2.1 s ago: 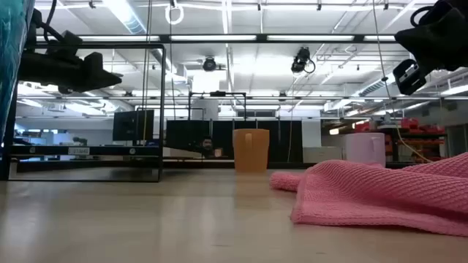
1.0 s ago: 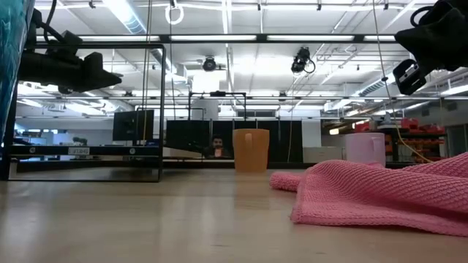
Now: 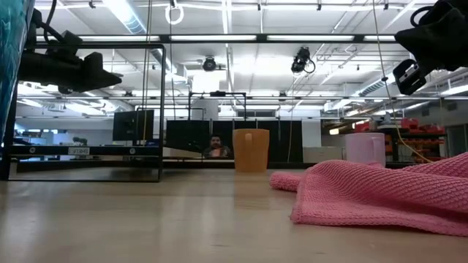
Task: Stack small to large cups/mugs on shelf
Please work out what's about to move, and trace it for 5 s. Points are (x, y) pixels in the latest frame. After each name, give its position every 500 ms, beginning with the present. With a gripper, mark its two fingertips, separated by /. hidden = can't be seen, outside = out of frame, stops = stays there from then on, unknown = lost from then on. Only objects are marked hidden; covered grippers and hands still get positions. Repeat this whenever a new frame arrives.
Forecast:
robot's left gripper: (116, 85)/(122, 83) (116, 85)/(121, 83) (117, 85)/(120, 75) (114, 48)/(113, 37) outside (156, 21)/(158, 14) (157, 24)/(159, 17) (157, 23)/(160, 17) (159, 20)/(161, 13) stops
robot's right gripper: (397, 40)/(396, 41) (375, 35)/(374, 36) outside outside outside outside outside outside outside outside (372, 3)/(376, 5)

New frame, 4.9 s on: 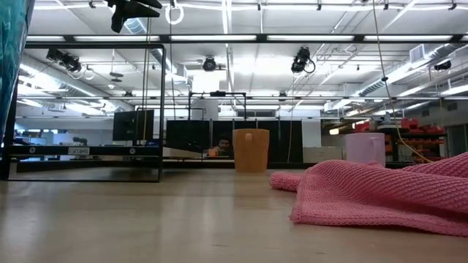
pink mug: (365, 152) (365, 152) (365, 152) (365, 152) (365, 152) (365, 152) (366, 152) (366, 151) (355, 139) (317, 76) (289, 96)
robot's left gripper: (161, 17)/(163, 10) (162, 16)/(163, 8) (165, 23)/(167, 15) (169, 30)/(171, 23) stops
robot's right gripper: outside/(365, 2) outside (432, 34)/(439, 34) (375, 91)/(381, 91) (352, 120)/(357, 121) (342, 133)/(348, 133) (346, 137)/(351, 137) (349, 140)/(350, 140) (335, 124)/(335, 124) (307, 49)/(307, 50) (262, 35)/(262, 35)

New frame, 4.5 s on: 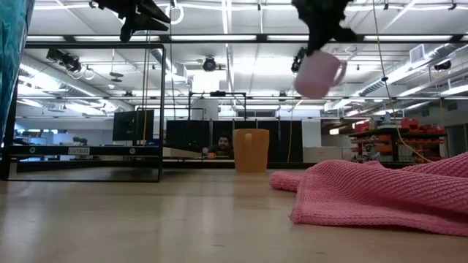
pink mug: (319, 75) (291, 95) (262, 115) (234, 136) (223, 145) (227, 149) stops
robot's left gripper: (169, 31)/(171, 24) (169, 31)/(171, 24) (169, 31)/(171, 24) (166, 36)/(169, 29) (178, 55)/(181, 49) (187, 81)/(190, 75) (186, 84)/(190, 78) (182, 98)/(187, 92) (196, 113)/(202, 107) (195, 125)/(202, 120) (201, 136)/(208, 131)
robot's right gripper: (308, 54)/(309, 54) (265, 34)/(265, 34) (242, 80)/(243, 80) (225, 113)/(225, 113) (215, 123)/(215, 123) (218, 129)/(219, 130) (218, 123)/(221, 125) (246, 50)/(248, 56) (316, 56)/(320, 61) (341, 76)/(346, 80) (335, 75)/(341, 80)

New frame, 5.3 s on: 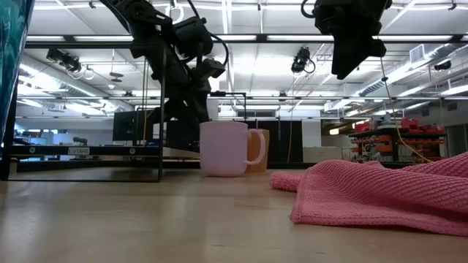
pink mug: (229, 149) (231, 115) (194, 85) (172, 94) (171, 117) (168, 131) stops
robot's left gripper: (203, 135)/(208, 131) (211, 108)/(212, 107) (179, 74)/(180, 74) (159, 83)/(160, 83) (152, 115)/(152, 115) (154, 119)/(154, 119) (151, 119)/(152, 119) (145, 124)/(147, 124) (148, 120)/(151, 120) (146, 109)/(153, 109) (165, 74)/(170, 71)
robot's right gripper: (335, 75)/(341, 80) (335, 75)/(341, 80) (338, 73)/(343, 78) (341, 69)/(345, 74) (340, 69)/(345, 74) (340, 70)/(344, 74) (340, 70)/(344, 74) (341, 70)/(344, 74) (341, 70)/(344, 74) (341, 70)/(344, 74) (321, 70)/(325, 74)

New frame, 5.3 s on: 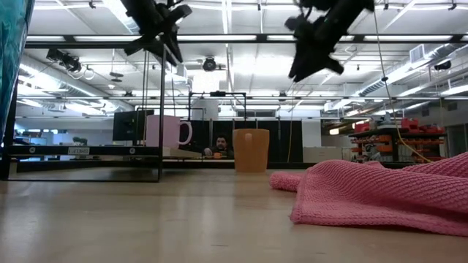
robot's right gripper: (288, 79)/(293, 83) (288, 130)/(288, 130) (268, 141)/(268, 141) (262, 134)/(262, 134) (265, 105)/(265, 105) (241, 119)/(241, 119) (235, 136)/(235, 136) (241, 139)/(241, 139) (255, 144)/(255, 144) (265, 146)/(265, 146) (270, 147)/(270, 147)

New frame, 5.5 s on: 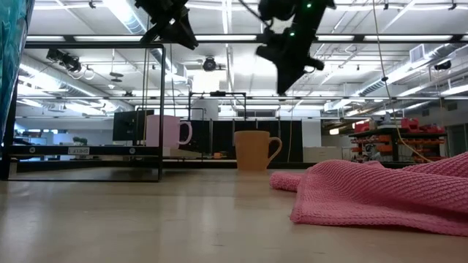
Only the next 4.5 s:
orange mug: (255, 150) (255, 150) (255, 150) (243, 150) (236, 150) (231, 150) stops
robot's left gripper: (194, 49)/(197, 47) (192, 52)/(195, 49) (192, 52)/(194, 50) (191, 53)/(194, 51) (194, 68)/(197, 67) (202, 87)/(205, 85) (221, 100)/(224, 98) (220, 95)/(223, 93) (203, 70)/(205, 68) (199, 73)/(201, 71)
robot's right gripper: (281, 94)/(281, 94) (285, 123)/(285, 123) (271, 137)/(271, 137) (257, 138)/(257, 138) (248, 135)/(248, 135) (257, 117)/(257, 117) (269, 79)/(271, 80) (252, 87)/(252, 88) (242, 123)/(242, 123) (230, 131)/(231, 131)

